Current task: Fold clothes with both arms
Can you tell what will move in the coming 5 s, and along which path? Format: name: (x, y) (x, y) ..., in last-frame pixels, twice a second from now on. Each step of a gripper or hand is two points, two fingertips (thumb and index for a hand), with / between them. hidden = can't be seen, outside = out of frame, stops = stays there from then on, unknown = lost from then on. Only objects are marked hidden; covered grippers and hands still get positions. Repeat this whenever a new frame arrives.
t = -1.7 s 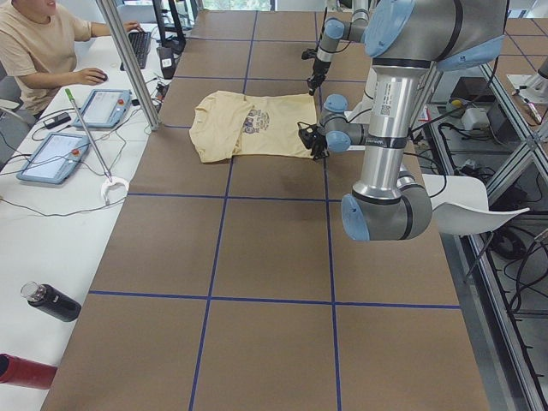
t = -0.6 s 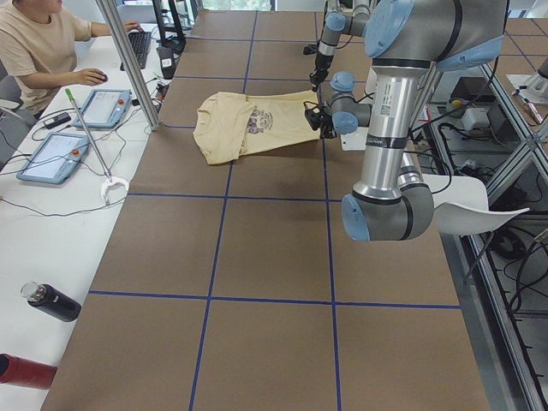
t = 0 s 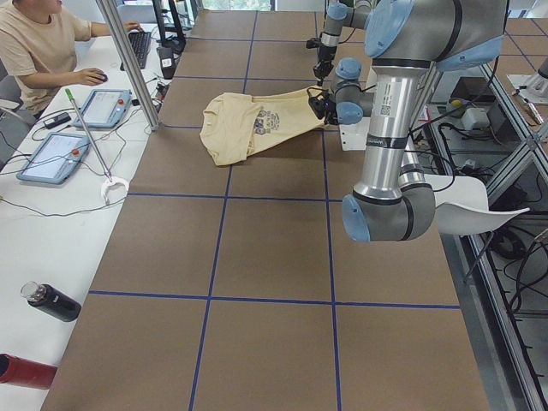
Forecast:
yellow printed T-shirt: (259, 125) (254, 126) (250, 126) (245, 127) (241, 127) (238, 127) stops
hand on the left: (99, 74)/(107, 77) (99, 74)/(107, 77) (99, 74)/(107, 77) (99, 74)/(107, 77) (99, 74)/(107, 77) (99, 74)/(107, 77) (99, 74)/(107, 77) (99, 74)/(107, 77) (96, 71)/(104, 75) (92, 67)/(99, 71) (82, 56)/(88, 60)
robot's left gripper: (325, 124)/(325, 124) (321, 119)/(321, 119) (303, 126)/(303, 126) (287, 132)/(287, 132) (261, 130)/(261, 130) (235, 135)/(235, 135) (218, 145)/(218, 145) (212, 151)/(212, 151) (211, 152)/(211, 152) (210, 155)/(209, 154) (204, 161)/(201, 153)
robot's right gripper: (318, 87)/(319, 87) (310, 79)/(310, 79) (285, 74)/(285, 74) (263, 69)/(263, 69) (249, 69)/(250, 69) (236, 71)/(236, 71) (221, 78)/(221, 78) (217, 84)/(217, 84) (216, 89)/(218, 89) (215, 90)/(218, 89) (211, 90)/(217, 89)

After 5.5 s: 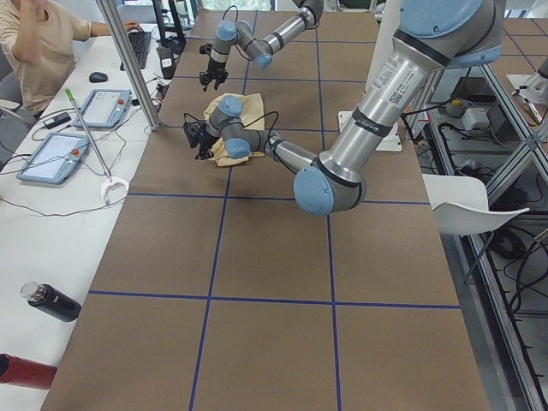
hand on the left: (37, 3)/(39, 0) (63, 17)/(69, 18) (87, 55)/(95, 57) (92, 70)/(99, 72) (94, 71)/(101, 74) (97, 72)/(104, 75) stops
robot's right gripper: (205, 92)/(215, 91) (205, 101)/(216, 99) (207, 105)/(218, 104) (208, 106)/(218, 105) (211, 107)/(216, 106) (213, 104)/(213, 104) (212, 90)/(212, 90) (210, 80)/(210, 80) (212, 81)/(212, 81) (211, 85)/(211, 85) (207, 87)/(214, 85)

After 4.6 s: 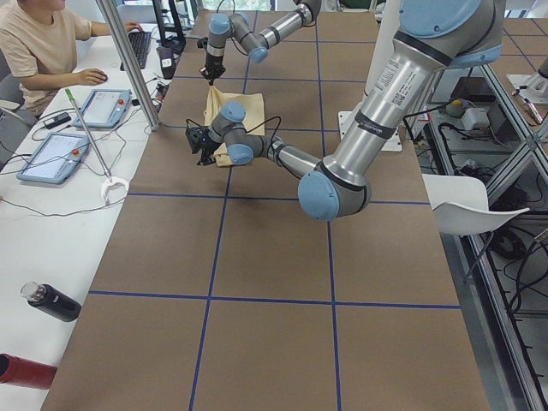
yellow printed T-shirt: (235, 128) (235, 128) (235, 128) (235, 128) (235, 128) (235, 128) (235, 128) (242, 126) (254, 122) (266, 118) (269, 119)
hand on the left: (99, 74)/(107, 77) (99, 74)/(107, 77) (99, 74)/(107, 77) (99, 74)/(107, 77) (99, 74)/(107, 78) (98, 74)/(106, 78) (98, 74)/(106, 78) (102, 71)/(109, 74) (108, 65)/(116, 68) (114, 59)/(122, 63) (108, 64)/(116, 68)
robot's left gripper: (199, 165)/(194, 154) (199, 166)/(194, 155) (199, 166)/(195, 155) (199, 166)/(194, 155) (199, 165)/(195, 155) (198, 165)/(194, 155) (198, 166)/(194, 155) (198, 166)/(194, 155) (198, 163)/(194, 152) (209, 140)/(205, 129) (237, 132)/(233, 120)
robot's right gripper: (211, 85)/(211, 85) (207, 87)/(215, 85) (227, 91)/(236, 90) (247, 91)/(256, 90) (253, 93)/(264, 92) (256, 97)/(267, 96) (256, 98)/(266, 97) (260, 98)/(260, 98) (268, 88)/(269, 88) (307, 90)/(307, 90) (326, 97)/(329, 94)

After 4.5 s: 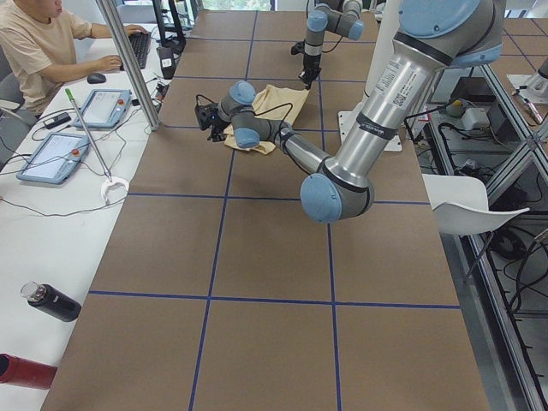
yellow printed T-shirt: (265, 118) (269, 119) (273, 119) (277, 120) (277, 120) (277, 120) (277, 120) (276, 120) (262, 128) (251, 134) (244, 140)
hand on the left: (114, 59)/(122, 63) (108, 64)/(117, 68) (103, 70)/(111, 73) (98, 74)/(105, 78) (97, 74)/(105, 78) (97, 74)/(104, 77) (97, 74)/(104, 77) (97, 74)/(104, 77) (97, 74)/(104, 77) (95, 72)/(102, 75) (91, 65)/(98, 67)
robot's left gripper: (208, 140)/(205, 129) (236, 132)/(233, 120) (265, 144)/(259, 127) (272, 151)/(268, 138) (272, 152)/(269, 142) (272, 153)/(269, 143) (272, 152)/(269, 145) (268, 148)/(268, 148) (239, 146)/(239, 145) (197, 146)/(197, 145) (187, 146)/(188, 135)
robot's right gripper: (306, 90)/(307, 90) (326, 96)/(329, 94) (311, 90)/(323, 83) (293, 83)/(305, 77) (288, 83)/(300, 78) (286, 84)/(298, 79) (286, 85)/(298, 79) (285, 85)/(297, 79) (279, 81)/(292, 76) (271, 84)/(284, 81) (268, 100)/(281, 99)

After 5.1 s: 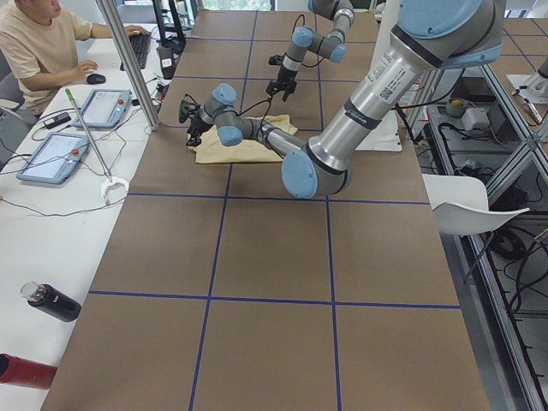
hand on the left: (91, 64)/(98, 66) (101, 62)/(108, 64) (111, 60)/(119, 63) (114, 59)/(122, 62) (114, 59)/(122, 62) (114, 59)/(122, 62) (114, 59)/(122, 62) (115, 59)/(123, 63) (115, 59)/(124, 63) (112, 62)/(121, 65) (105, 68)/(113, 72)
robot's left gripper: (188, 146)/(189, 134) (193, 149)/(194, 137) (194, 147)/(195, 135) (194, 147)/(195, 134) (194, 146)/(195, 133) (194, 144)/(195, 132) (195, 146)/(196, 133) (196, 145)/(196, 133) (196, 145)/(197, 133) (218, 145)/(216, 131) (267, 144)/(262, 131)
robot's right gripper: (269, 103)/(283, 101) (279, 114)/(293, 115) (276, 120)/(289, 122) (277, 121)/(290, 122) (280, 122)/(292, 123) (284, 124)/(288, 124) (285, 124)/(286, 125) (285, 124)/(286, 124) stops

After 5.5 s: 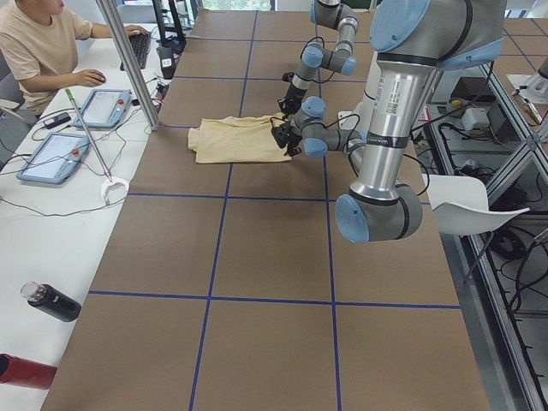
yellow printed T-shirt: (243, 140) (243, 140) (243, 140) (243, 140) (243, 140) (243, 140) (243, 140) (244, 140) (251, 137) (259, 133) (265, 130)
robot's left gripper: (285, 155)/(279, 144) (288, 158)/(282, 148) (290, 159)/(284, 149) (291, 160)/(285, 150) (292, 159)/(286, 151) (291, 160)/(286, 152) (291, 160)/(286, 153) (288, 156)/(288, 156) (292, 149)/(292, 149) (300, 129)/(300, 129) (298, 119)/(298, 119)
robot's right gripper: (283, 120)/(284, 120) (283, 120)/(284, 120) (283, 120)/(284, 120) (283, 120)/(284, 120) (283, 120)/(284, 120) (283, 120)/(284, 120) (283, 120)/(284, 120) (283, 120)/(284, 120) (284, 118)/(284, 118) (292, 103)/(292, 103) (291, 89)/(291, 89)

